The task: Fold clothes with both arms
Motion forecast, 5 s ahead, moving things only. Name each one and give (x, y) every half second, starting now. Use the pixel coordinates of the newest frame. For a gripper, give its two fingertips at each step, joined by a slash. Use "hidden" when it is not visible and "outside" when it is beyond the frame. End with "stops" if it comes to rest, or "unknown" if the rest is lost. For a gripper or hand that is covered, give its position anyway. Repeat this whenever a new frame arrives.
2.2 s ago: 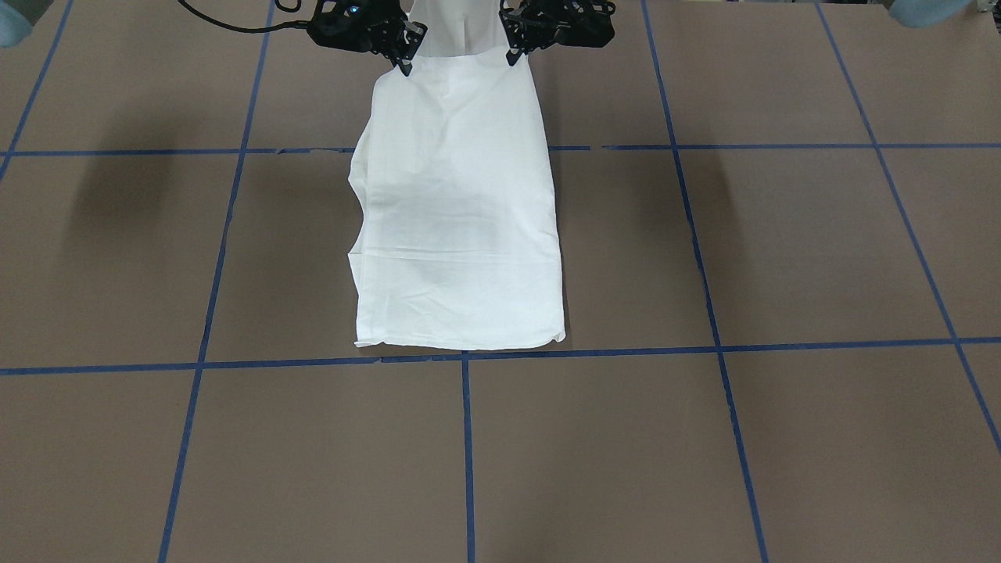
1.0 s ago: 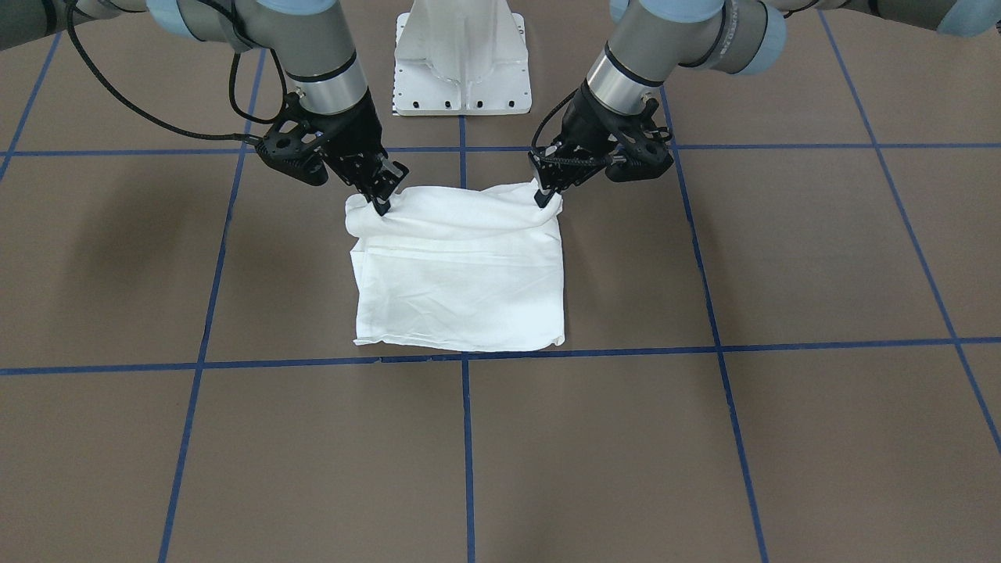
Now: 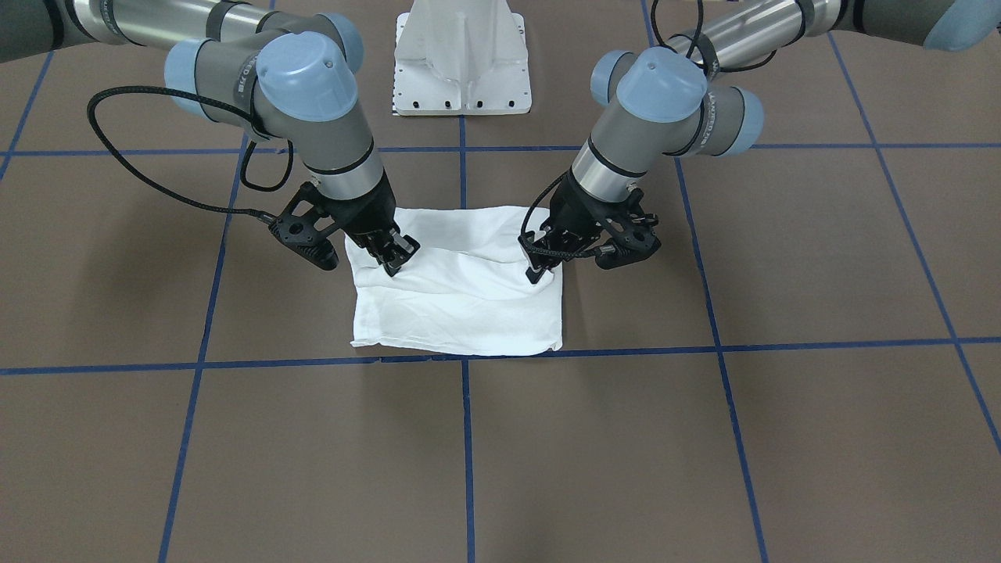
robot's left gripper: (533, 278)/(531, 279) (532, 287)/(529, 287) (590, 302)/(551, 314) (667, 299)/(617, 307) (724, 305)/(669, 311) stops
robot's right gripper: (393, 272)/(390, 270) (395, 273)/(391, 271) (388, 287)/(356, 268) (416, 272)/(362, 255) (436, 271)/(380, 263) (427, 310)/(371, 299) (420, 321)/(383, 313) (409, 315)/(386, 310) (398, 315)/(377, 309) (396, 316)/(376, 310) (384, 315)/(383, 315)

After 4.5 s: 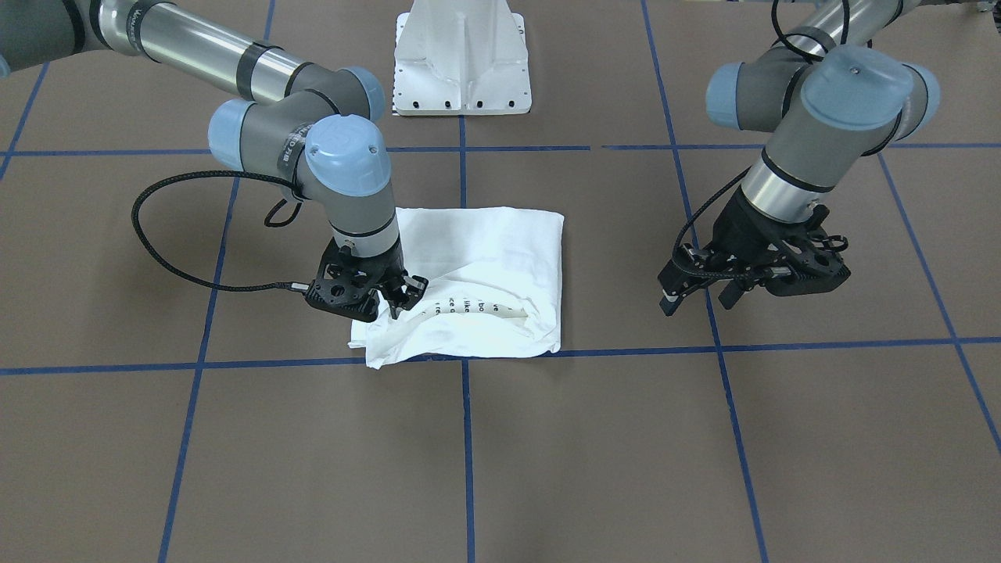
white t-shirt: (458, 283) (449, 293) (440, 303) stops
robot's left gripper: (721, 306)/(666, 311) (720, 306)/(666, 311) (719, 306)/(665, 311) (716, 305)/(661, 309) (697, 308)/(642, 311) (635, 351)/(584, 353) (570, 357)/(525, 355) (530, 371)/(494, 369) (517, 366)/(490, 365) (519, 380)/(519, 380) (551, 400)/(551, 400)
robot's right gripper: (396, 316)/(376, 310) (384, 315)/(383, 315) (348, 315)/(347, 315) (329, 318)/(324, 316) (332, 340)/(284, 320) (309, 354)/(246, 334) (259, 361)/(192, 345) (247, 363)/(179, 348) stops

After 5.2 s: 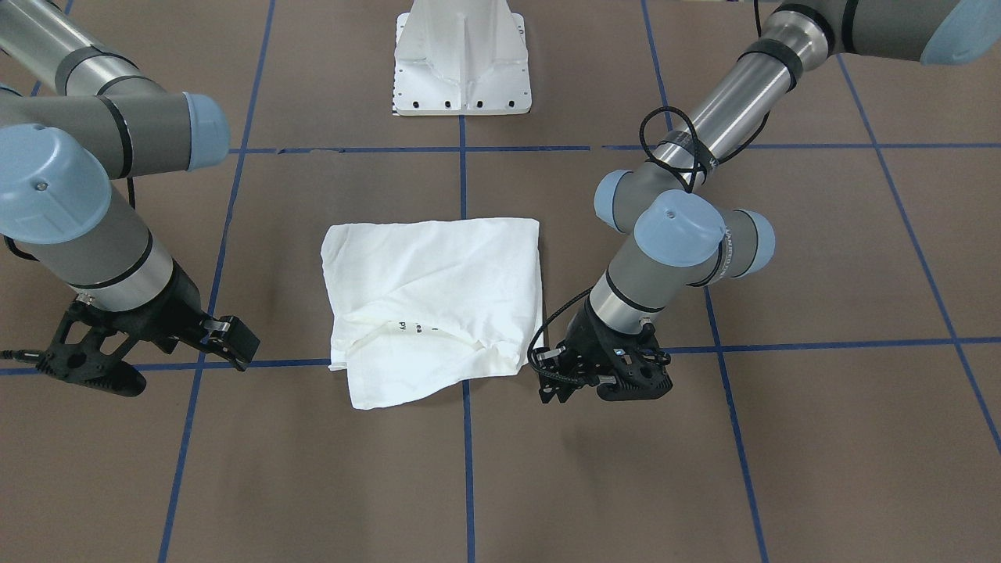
white t-shirt: (433, 305) (433, 305) (434, 305) (438, 310) (443, 315) (447, 319) (452, 323) (457, 327) stops
robot's left gripper: (551, 398)/(547, 399) (550, 379)/(504, 378) (534, 368)/(493, 366) (515, 368)/(514, 368) (530, 378)/(530, 378) (564, 387)/(563, 387) (589, 396)/(584, 396) (727, 385)/(677, 377) (901, 323)/(846, 312) outside/(968, 262) outside
robot's right gripper: (243, 364)/(176, 348) (244, 364)/(177, 348) (242, 364)/(176, 348) (241, 363)/(175, 348) (239, 363)/(173, 348) (231, 364)/(166, 350) (221, 364)/(155, 352) (137, 368)/(65, 362) outside outside outside

